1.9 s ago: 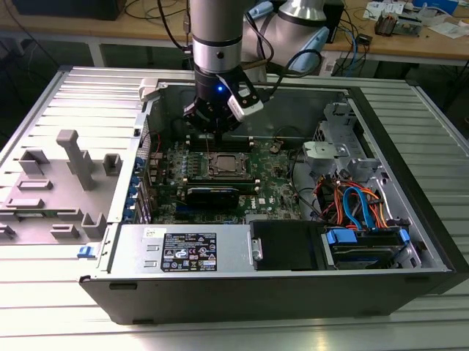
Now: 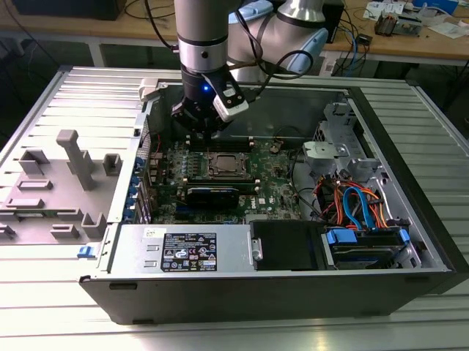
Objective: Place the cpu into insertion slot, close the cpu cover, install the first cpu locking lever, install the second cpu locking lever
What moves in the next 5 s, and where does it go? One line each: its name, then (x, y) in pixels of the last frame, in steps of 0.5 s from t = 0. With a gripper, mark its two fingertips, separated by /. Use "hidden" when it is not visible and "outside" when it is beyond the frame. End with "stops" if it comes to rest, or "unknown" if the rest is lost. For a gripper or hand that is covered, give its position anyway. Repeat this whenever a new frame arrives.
metal cpu locking lever: (207, 145) (207, 145) (207, 145) (207, 145) (207, 145) (207, 145) (207, 145) (207, 145) (208, 144) (214, 145) (221, 146)
gripper: (207, 145)/(207, 145) (207, 145)/(207, 145) (206, 145)/(205, 145) (203, 145)/(202, 145) (200, 144)/(200, 144) (200, 142)/(200, 142) (200, 140)/(200, 140) (200, 138)/(200, 138) (202, 137)/(202, 137) (210, 137)/(210, 137) (217, 137)/(217, 137)

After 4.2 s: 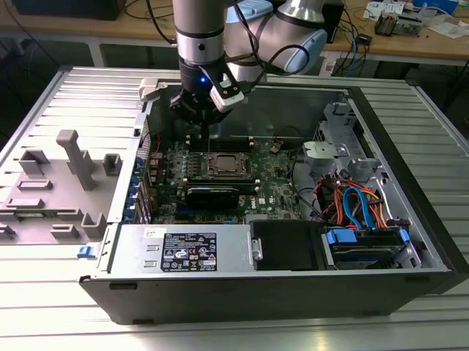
metal cpu locking lever: (209, 144) (218, 145) stops
gripper: (205, 137)/(204, 137) (213, 137)/(213, 137) (219, 137)/(219, 137) stops

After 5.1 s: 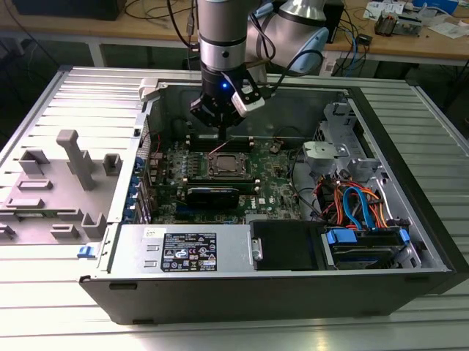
gripper: (222, 138)/(222, 138) (223, 139)/(222, 139) (224, 140)/(224, 140) (226, 141)/(226, 141) (229, 142)/(229, 143) (231, 144)/(231, 144) (233, 145)/(232, 145) (233, 147)/(232, 147) stops

